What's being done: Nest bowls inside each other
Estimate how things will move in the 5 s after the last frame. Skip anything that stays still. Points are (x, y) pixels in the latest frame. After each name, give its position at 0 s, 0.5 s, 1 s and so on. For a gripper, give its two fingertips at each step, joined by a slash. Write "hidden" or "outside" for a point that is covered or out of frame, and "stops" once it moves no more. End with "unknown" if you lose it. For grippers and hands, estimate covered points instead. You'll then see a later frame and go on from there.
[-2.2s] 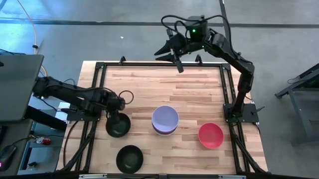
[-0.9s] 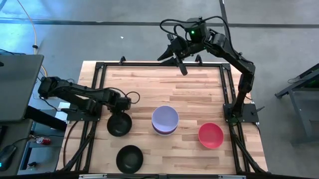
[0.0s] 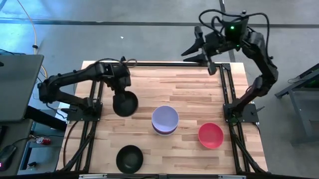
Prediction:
black bowl: (125, 103) (131, 103) (146, 104) (152, 109) (156, 111) (160, 114) (163, 115) (164, 115) (162, 116) stops
robot's left gripper: (125, 93)/(125, 93) (131, 91)/(131, 91) (148, 92)/(148, 92) (155, 97)/(155, 97) (160, 99)/(160, 99) (165, 103)/(165, 103) (168, 103)/(168, 103) (169, 103)/(169, 103) (164, 104)/(164, 104) stops
robot's right gripper: (184, 61)/(182, 56) (191, 67)/(189, 63) (192, 69)/(190, 65) (191, 71)/(189, 67) (191, 72)/(189, 68) (190, 70)/(188, 66) (191, 62)/(190, 58) (192, 63)/(190, 59) (195, 68)/(192, 64) stops

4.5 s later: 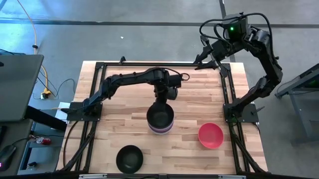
robot's left gripper: (163, 104)/(163, 104) (163, 106)/(163, 106) (163, 106)/(163, 106) (163, 107)/(163, 107) (164, 104)/(163, 106) (162, 94)/(161, 98) (142, 82)/(140, 88) (119, 76)/(117, 82) (124, 90)/(122, 95) (123, 93)/(122, 98) (123, 93)/(122, 98)
robot's right gripper: (195, 69)/(193, 65) (195, 70)/(193, 66) (197, 72)/(194, 68) (198, 74)/(195, 70) (200, 77)/(197, 73) (199, 77)/(197, 73) (197, 80)/(194, 77) (206, 81)/(202, 78) (214, 88)/(209, 86) (175, 87)/(173, 84) (185, 78)/(182, 75)

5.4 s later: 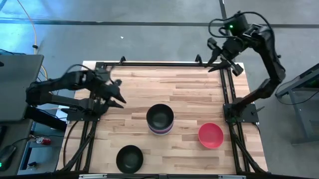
black bowl: (130, 159) (130, 159) (130, 159) (130, 159) (130, 159) (130, 159) (129, 158) (124, 153) (123, 139) (125, 125) (131, 114)
robot's left gripper: (126, 103)/(124, 107) (130, 119)/(128, 123) (129, 132)/(128, 136) (131, 142)/(129, 146) (130, 143)/(129, 147) (128, 143)/(128, 147) (128, 145)/(128, 148) (127, 143)/(127, 143) (125, 128)/(125, 128) (127, 114)/(127, 114) (133, 101)/(133, 101)
robot's right gripper: (208, 71)/(205, 68) (210, 61)/(208, 58) (208, 58)/(206, 55) (207, 59)/(205, 56) (206, 62)/(203, 60) (205, 63)/(203, 61) (205, 64)/(203, 61) (207, 67)/(204, 64) (206, 68)/(204, 65) (202, 72)/(200, 69) (201, 70)/(199, 67)

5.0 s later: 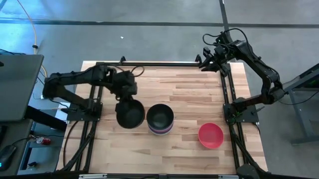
black bowl: (131, 114) (141, 108) (149, 106) (152, 106) (156, 107) (159, 111) (159, 113) (160, 115) stops
robot's left gripper: (133, 101)/(133, 101) (145, 96)/(145, 96) (153, 95)/(153, 95) (157, 96)/(157, 96) (161, 96)/(161, 96) (164, 100)/(164, 100) (164, 102)/(164, 102) (165, 105)/(165, 105) (165, 105)/(165, 105) (165, 104)/(164, 107) (165, 100)/(162, 106)

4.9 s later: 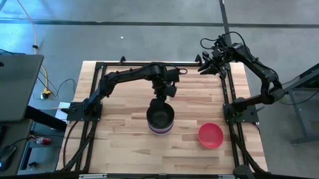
robot's left gripper: (165, 101)/(163, 106) (158, 91)/(155, 98) (142, 80)/(139, 89) (133, 86)/(130, 94) (125, 89)/(122, 97) (122, 88)/(119, 96) (125, 87)/(122, 95) stops
robot's right gripper: (200, 73)/(198, 71) (199, 74)/(198, 72) (194, 74)/(194, 72) (209, 87)/(210, 85) (211, 97)/(212, 95) (220, 111)/(221, 108) (214, 115)/(215, 112) (211, 119)/(212, 116) (211, 122)/(212, 120) stops

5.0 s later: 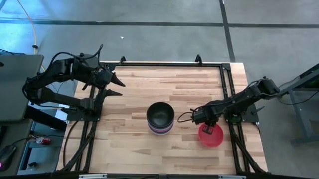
pink bowl: (211, 135) (208, 133) (207, 131) (208, 127) (200, 112) (186, 100) (172, 97) (171, 99) (169, 101) (170, 102) (172, 102)
robot's left gripper: (125, 86)/(123, 95) (125, 86)/(123, 95) (125, 86)/(123, 95) (126, 87)/(123, 95) (126, 92)/(124, 100) (121, 92)/(118, 100) (110, 92)/(107, 100) (109, 93)/(107, 101) (113, 93)/(110, 101) (114, 92)/(111, 100) (116, 89)/(114, 97)
robot's right gripper: (211, 123)/(212, 121) (212, 122)/(212, 122) (213, 121)/(213, 121) (214, 118)/(214, 118) (211, 104)/(211, 104) (191, 87)/(191, 87) (176, 87)/(176, 87) (174, 91)/(174, 91) (174, 91)/(174, 91) (178, 85)/(178, 85) (177, 88)/(177, 88)

